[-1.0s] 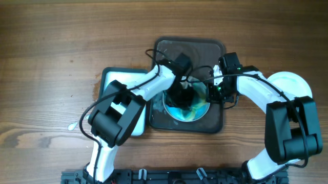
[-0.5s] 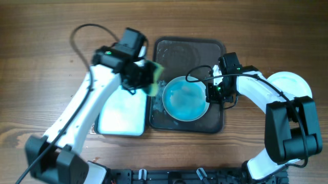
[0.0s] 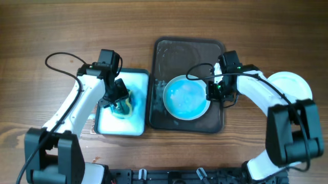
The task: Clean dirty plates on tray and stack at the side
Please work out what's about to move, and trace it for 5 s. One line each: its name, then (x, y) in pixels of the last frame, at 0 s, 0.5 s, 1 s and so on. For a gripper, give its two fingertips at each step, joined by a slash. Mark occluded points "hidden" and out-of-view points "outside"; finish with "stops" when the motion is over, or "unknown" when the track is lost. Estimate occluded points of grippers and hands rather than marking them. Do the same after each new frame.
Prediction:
round pale blue plate: (187, 98) (166, 90) (146, 82) (129, 75) (130, 75) (126, 74) (137, 73) (199, 80) (286, 90) (287, 92) (288, 94)
robot's left gripper: (113, 102)/(124, 97) (68, 84)/(91, 65) (62, 89)/(85, 68) stops
robot's right gripper: (209, 98)/(209, 98) (172, 67)/(172, 67) (148, 72)/(148, 72) (144, 70)/(144, 69) (144, 69)/(144, 69) (137, 72)/(137, 71) (148, 73)/(148, 73) (277, 67)/(277, 68) (297, 103)/(304, 113) (221, 99)/(244, 91) (223, 107)/(252, 88)

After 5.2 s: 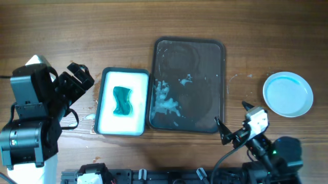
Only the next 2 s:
robot's left gripper: (62, 89)/(85, 68) (62, 89)/(85, 68) (62, 89)/(85, 68) (73, 97)/(99, 91) (88, 100)/(111, 96)
robot's right gripper: (217, 118)/(242, 103) (212, 106)/(237, 93) stops

